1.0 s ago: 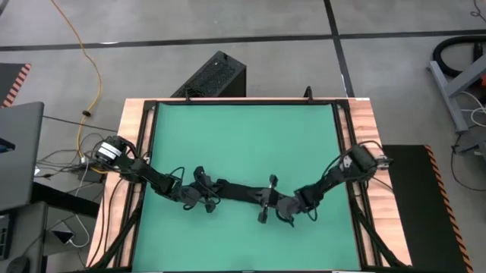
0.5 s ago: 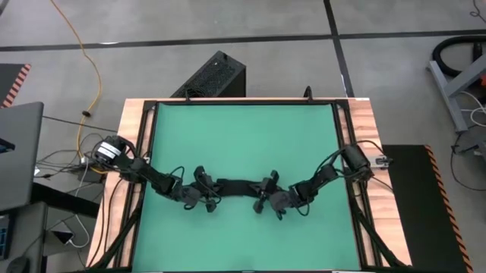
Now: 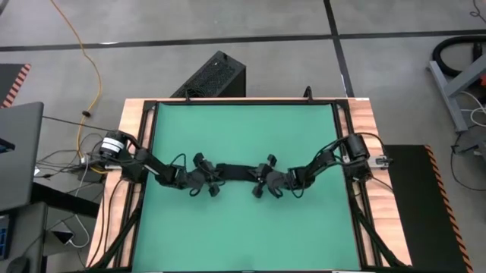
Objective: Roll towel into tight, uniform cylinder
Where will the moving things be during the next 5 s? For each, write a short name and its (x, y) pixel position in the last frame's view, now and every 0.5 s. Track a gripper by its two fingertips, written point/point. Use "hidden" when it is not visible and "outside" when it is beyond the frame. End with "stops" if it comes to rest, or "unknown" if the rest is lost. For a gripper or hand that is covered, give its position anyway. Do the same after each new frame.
robot's left gripper: (221, 170)/(221, 170) (225, 169)/(225, 169) (224, 167)/(224, 167) (194, 146)/(194, 146) (185, 149)/(185, 149) (177, 142)/(177, 142) (183, 153)/(183, 153) (189, 165)/(189, 165) (189, 157)/(189, 157) (189, 162)/(189, 162) (190, 166)/(190, 166)
robot's right gripper: (252, 171)/(252, 170) (253, 172)/(253, 171) (251, 169)/(252, 167) (273, 162)/(273, 160) (295, 157)/(295, 155) (311, 141)/(312, 140) (314, 151)/(314, 149) (306, 162)/(306, 160) stops

